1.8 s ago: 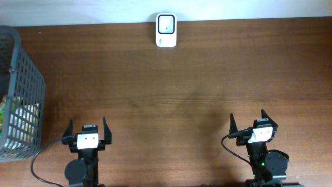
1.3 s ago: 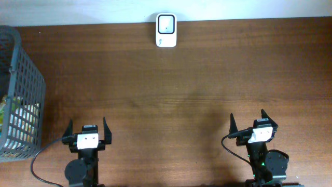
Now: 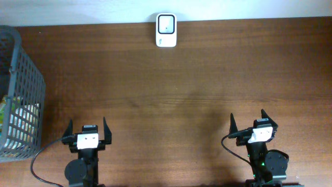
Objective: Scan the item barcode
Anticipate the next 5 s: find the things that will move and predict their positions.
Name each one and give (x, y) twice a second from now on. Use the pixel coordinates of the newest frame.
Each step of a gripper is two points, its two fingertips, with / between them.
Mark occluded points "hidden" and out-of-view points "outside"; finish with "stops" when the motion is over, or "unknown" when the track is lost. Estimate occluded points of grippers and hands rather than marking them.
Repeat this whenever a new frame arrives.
left gripper: (71, 119)/(104, 117) (71, 119)/(104, 117) (71, 119)/(104, 117) (75, 118)/(108, 117) (64, 105)/(102, 106) (84, 76)/(91, 96) (21, 82)/(28, 96) outside outside outside outside

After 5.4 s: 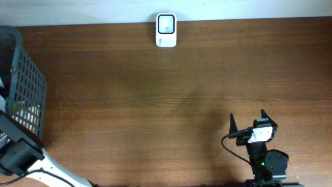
green snack packet: (9, 109) (5, 109) (4, 111) (3, 113) hidden hidden (109, 64) (159, 95) (162, 97) stops
left gripper: outside outside outside outside outside outside (126, 49)/(117, 61) (148, 57)/(141, 70) (111, 13)/(103, 36) outside outside

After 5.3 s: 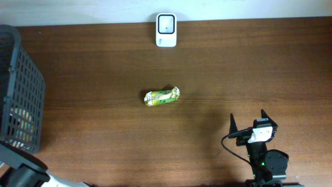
pale yellow snack bag: (17, 126) (57, 75) (132, 62) (190, 78) (197, 89) stops
left gripper: outside outside (129, 55)/(125, 61) (190, 70)/(184, 77) (201, 80)/(193, 89) outside outside outside outside outside (63, 64)/(58, 74)

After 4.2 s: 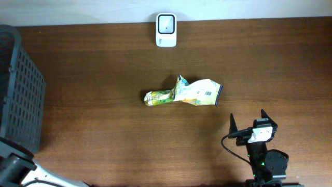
teal tissue pack: hidden hidden (66, 72) (127, 112) (131, 115) stops
left gripper: outside outside (63, 64)/(58, 74) (113, 79)/(115, 93) (38, 30)/(39, 57) outside outside outside outside outside (90, 72)/(76, 76)

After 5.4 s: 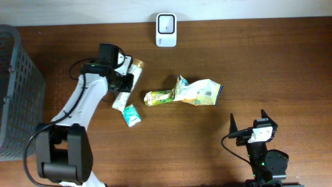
pale yellow snack bag: (197, 92) (197, 92) (197, 92) (197, 92) (197, 92) (198, 92) (204, 96) (213, 97) (218, 96) (217, 94) (215, 92)
white tube with gold cap: (128, 85) (131, 88) (133, 91) stops
left gripper: (133, 81)/(122, 87) (97, 61)/(95, 77) (67, 45)/(73, 68) stops
right gripper: (232, 114)/(262, 110) (232, 114)/(262, 110) (231, 111)/(258, 106) (224, 97)/(236, 88) (217, 83)/(214, 71) (193, 95)/(194, 81) (194, 93)/(195, 79) (192, 90)/(193, 76) (212, 101)/(214, 87) (230, 92)/(234, 83) (225, 92)/(227, 90)

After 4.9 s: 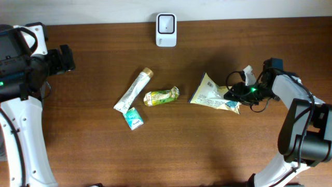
pale yellow snack bag: (215, 96) (216, 75) (185, 52) (177, 30) (175, 14) (174, 15) (176, 15) (182, 33) (241, 82) (266, 102) (267, 102)
right gripper: (225, 97)/(227, 94) (226, 74)/(228, 72) (197, 53)/(199, 49) (184, 31)/(186, 29) (175, 14)/(179, 13) (174, 14)/(178, 14) (175, 14)/(179, 13) (186, 31)/(190, 28) (249, 76)/(253, 69) (238, 77)/(242, 65) (170, 86)/(170, 72)

